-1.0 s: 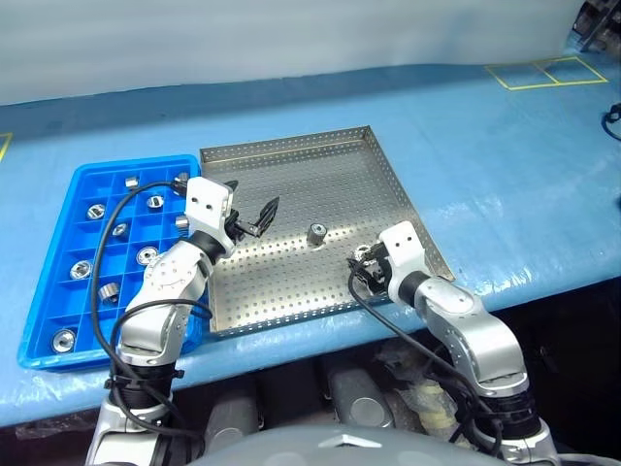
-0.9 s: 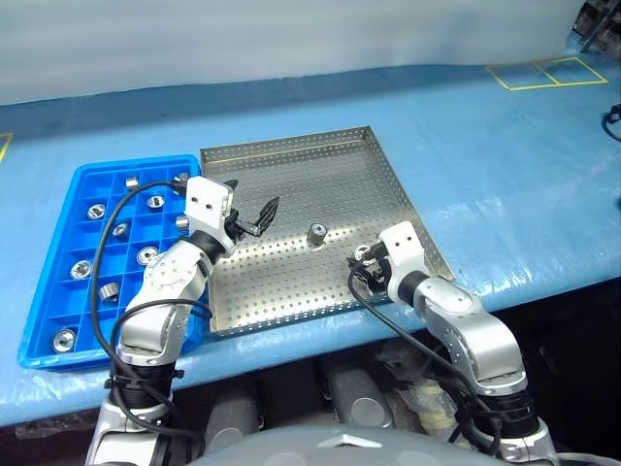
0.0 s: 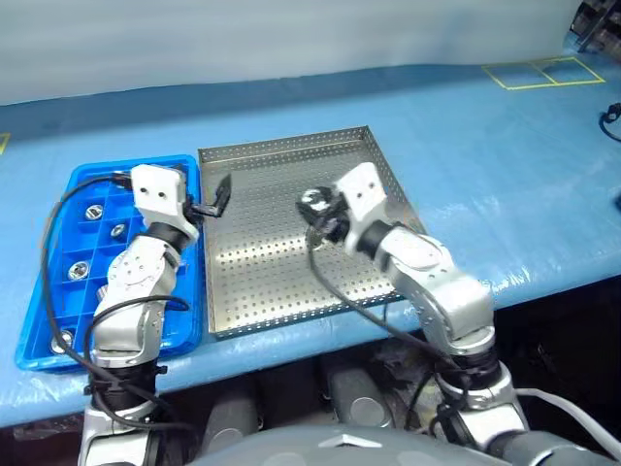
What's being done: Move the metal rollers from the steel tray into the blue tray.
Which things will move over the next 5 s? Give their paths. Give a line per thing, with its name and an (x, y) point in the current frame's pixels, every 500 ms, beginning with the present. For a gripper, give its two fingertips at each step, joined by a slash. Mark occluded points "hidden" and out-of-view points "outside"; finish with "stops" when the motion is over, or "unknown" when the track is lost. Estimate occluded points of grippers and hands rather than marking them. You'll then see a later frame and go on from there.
shiny metal roller: (313, 200) (230, 257) (209, 259) (206, 259) (209, 262) (213, 263) (201, 269) (193, 272) stops
shiny metal roller: (314, 235) (338, 237) (345, 239) (351, 241) (351, 241) (351, 241) (340, 240) (332, 239) (332, 238) (336, 233) (337, 227)
left gripper: (180, 167)/(230, 174) (124, 177)/(176, 175) (60, 210)/(122, 207) (49, 217)/(114, 222) (55, 210)/(120, 217) (131, 191)/(184, 202) (187, 188)/(233, 204) (221, 187)/(264, 206) (220, 189)/(262, 208) (219, 191)/(260, 211) (207, 190)/(251, 208)
right gripper: (297, 204)/(321, 189) (218, 265)/(235, 243) (197, 269)/(213, 247) (196, 269)/(211, 249) (192, 270)/(213, 239) (269, 199)/(296, 179) (308, 210)/(337, 194) (327, 224)/(353, 212) (320, 238)/(342, 227) (325, 239)/(345, 226) (325, 232)/(347, 220)

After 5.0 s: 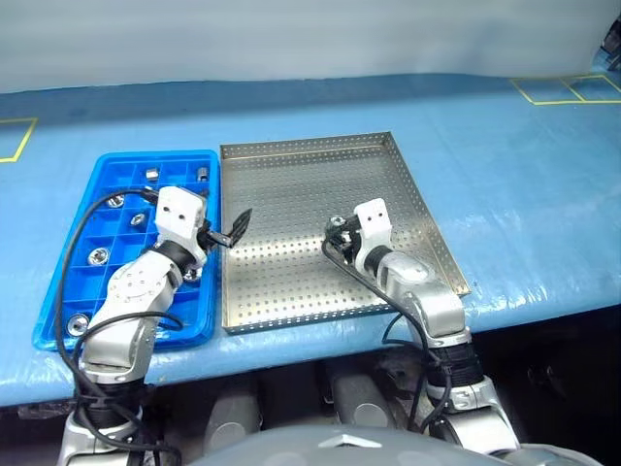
shiny metal roller: (192, 272) (203, 268) hidden hidden hidden hidden hidden hidden hidden hidden (208, 263)
shiny metal roller: (337, 227) (213, 256) (201, 276) (178, 292) (171, 293) (176, 290) (176, 288) (176, 283) (179, 279) (166, 294) (165, 295)
left gripper: (207, 190)/(251, 208) (92, 194)/(148, 199) (72, 207)/(132, 211) (62, 216)/(124, 221) (37, 246)/(103, 246) (11, 272)/(82, 267) (14, 278)/(85, 273) (25, 286)/(94, 280) (35, 287)/(102, 282) (35, 284)/(102, 278) (101, 241)/(160, 243)
right gripper: (325, 232)/(347, 220) (205, 273)/(225, 246) (193, 292)/(214, 265) (172, 308)/(191, 281) (165, 308)/(184, 283) (170, 304)/(188, 280) (170, 302)/(188, 278) (172, 298)/(189, 274) (175, 293)/(190, 268) (168, 306)/(189, 271) (148, 221)/(173, 177)

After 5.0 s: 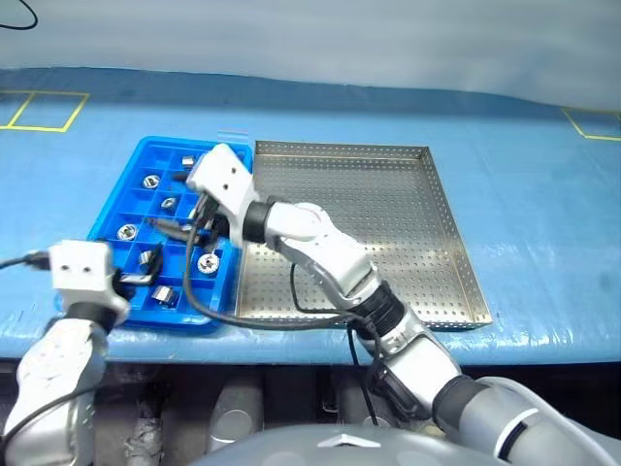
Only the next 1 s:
shiny metal roller: (208, 263) (184, 278) (147, 301)
shiny metal roller: (165, 295) hidden (105, 351)
left gripper: (101, 241)/(160, 243) (210, 183)/(254, 200) (259, 192)/(294, 217)
right gripper: (148, 221)/(173, 177) (325, 184)/(360, 167) (363, 200)/(399, 183)

